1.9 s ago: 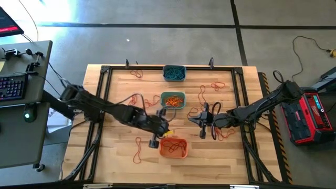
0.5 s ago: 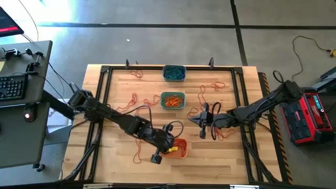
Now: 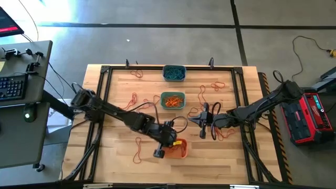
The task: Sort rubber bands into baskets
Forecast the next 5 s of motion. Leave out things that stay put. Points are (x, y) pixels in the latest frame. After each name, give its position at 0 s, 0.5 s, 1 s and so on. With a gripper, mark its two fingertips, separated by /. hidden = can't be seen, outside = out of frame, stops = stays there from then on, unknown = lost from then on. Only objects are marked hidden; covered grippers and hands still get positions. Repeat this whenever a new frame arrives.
robot's left gripper: (175, 145)/(175, 145) (174, 144)/(174, 144) (175, 145)/(174, 148) (173, 131)/(172, 135) (158, 118)/(158, 122) (132, 108)/(134, 111) (126, 105)/(128, 108) (126, 106)/(128, 109) (130, 108)/(130, 108) (139, 110)/(139, 110) (149, 116)/(149, 116)

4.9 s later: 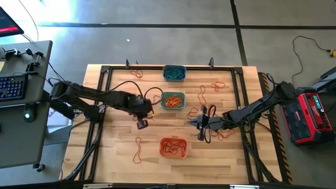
robot's left gripper: (147, 115)/(147, 115) (160, 127)/(160, 127) (172, 143)/(172, 143) (174, 143)/(174, 143) (172, 141)/(172, 141) (173, 142)/(173, 142) (174, 140)/(174, 143) (178, 133)/(177, 137) (168, 125)/(168, 130) (146, 111)/(147, 115) (142, 104)/(143, 108)

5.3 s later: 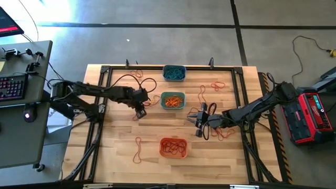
red rubber band: (141, 111) (141, 111) (141, 112) (145, 115) (155, 127) (165, 141) (170, 146) stops
robot's left gripper: (142, 105)/(143, 108) (140, 107)/(142, 110) (140, 107)/(140, 107) (150, 107)/(150, 107) (164, 119)/(164, 119) (176, 139)/(176, 139) (175, 141)/(175, 141) (171, 141)/(171, 142) (169, 139)/(167, 142) (146, 136)/(144, 140) (141, 135)/(140, 139)

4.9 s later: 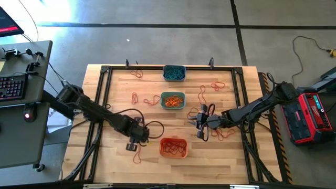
red rubber band: (138, 151) (138, 151) (139, 150) (142, 148) (149, 145) (163, 143) (170, 142) (173, 143) (174, 144) stops
robot's left gripper: (141, 135)/(140, 138) (139, 134)/(138, 138) (139, 136)/(138, 139) (140, 136)/(140, 136) (157, 137)/(157, 137) (169, 135)/(169, 135) (175, 134)/(175, 134) (182, 136)/(182, 136) (184, 136)/(184, 136) (177, 141)/(177, 141) (175, 141)/(175, 142)

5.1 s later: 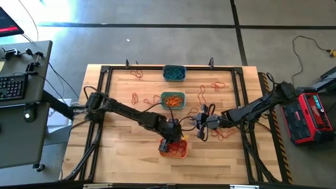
red rubber band: (218, 86) (218, 86) (218, 86) hidden hidden hidden hidden hidden hidden hidden (182, 144)
robot's left gripper: (176, 139)/(175, 141) (181, 140)/(180, 144) (176, 132)/(175, 137) (166, 124)/(165, 128) (160, 114)/(160, 118) stops
robot's right gripper: (189, 122)/(189, 120) (189, 114)/(190, 110) (202, 91)/(206, 89) (213, 86)/(217, 84) (215, 85)/(219, 84) (215, 85)/(219, 84) (214, 87)/(218, 86) (214, 87)/(215, 87) (201, 98)/(201, 98) (191, 124)/(191, 124) (185, 140)/(185, 140)

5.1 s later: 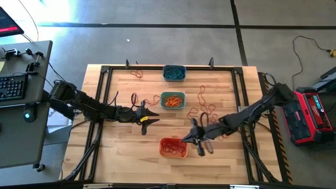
red rubber band: (193, 115) (193, 115) (193, 115) (193, 115) (193, 115) (193, 116) (190, 123) (182, 135) (179, 139) stops
robot's right gripper: (182, 141)/(182, 141) (177, 142)/(177, 142) (179, 145)/(178, 139) (192, 120)/(194, 113) (194, 116)/(196, 110) (194, 116)/(195, 115) (191, 126)/(191, 126) (180, 135)/(180, 135) (186, 136)/(186, 135) (189, 134)/(189, 129) (187, 134)/(188, 130)

